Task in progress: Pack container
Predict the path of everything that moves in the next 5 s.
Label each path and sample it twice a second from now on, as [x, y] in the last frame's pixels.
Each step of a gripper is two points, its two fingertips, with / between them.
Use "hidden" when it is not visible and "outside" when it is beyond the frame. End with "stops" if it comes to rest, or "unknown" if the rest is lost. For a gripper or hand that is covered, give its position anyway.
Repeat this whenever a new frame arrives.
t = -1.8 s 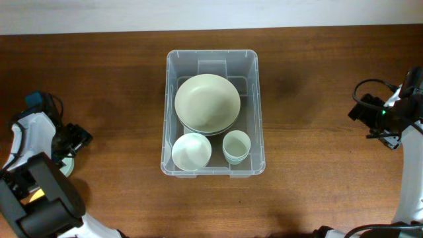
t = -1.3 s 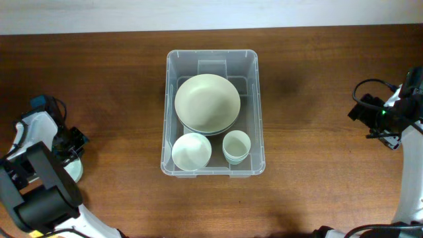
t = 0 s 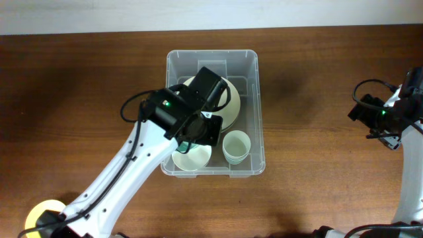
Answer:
teal bowl: [188, 133] [192, 151] stops
robot's left gripper: [206, 134]/[206, 134] [196, 147]/[220, 151] [177, 126]/[203, 126] [197, 147]/[199, 148] [197, 157]/[198, 157] [195, 161]/[198, 161] [193, 165]/[195, 165] [189, 131]/[199, 133] [59, 130]/[94, 111] [48, 205]/[73, 169] [58, 226]/[70, 190]

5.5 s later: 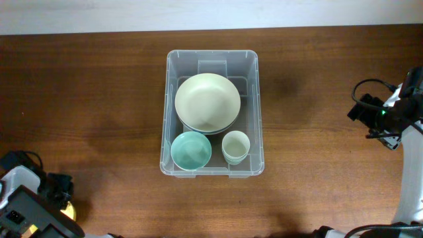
yellow bowl: [53, 216] [78, 174] [151, 119] [190, 142] [191, 150] stops
robot's left gripper: [69, 206]/[72, 196] [79, 157]/[79, 157] [185, 112]/[185, 112] [203, 143]/[218, 145] [119, 120]/[155, 110] [103, 120]/[136, 106] [108, 122]/[139, 109] [105, 120]/[137, 107] [102, 105]/[135, 94] [87, 119]/[127, 110] [100, 167]/[138, 162]
robot's right gripper: [351, 113]/[376, 133] [351, 113]/[376, 133] [351, 113]/[376, 133] [351, 113]/[376, 133] [333, 107]/[362, 121] [287, 88]/[318, 92] [255, 91]/[275, 91] [269, 87]/[295, 88] [292, 77]/[324, 78] [316, 84]/[355, 91] [317, 154]/[355, 161]

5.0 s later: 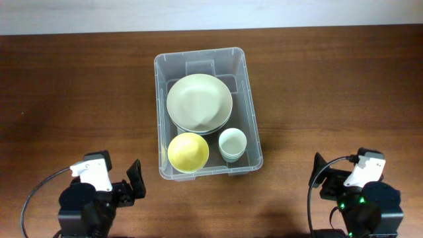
robot's left gripper: [100, 167]/[138, 162] [102, 171]/[139, 165] [102, 172]/[139, 166] [102, 172]/[139, 166] [102, 172]/[139, 166] [102, 172]/[139, 166] [101, 170]/[137, 163] [112, 148]/[149, 153] stops
robot's right gripper: [317, 154]/[355, 161] [314, 163]/[351, 170] [309, 152]/[345, 154] [297, 145]/[333, 143] stops

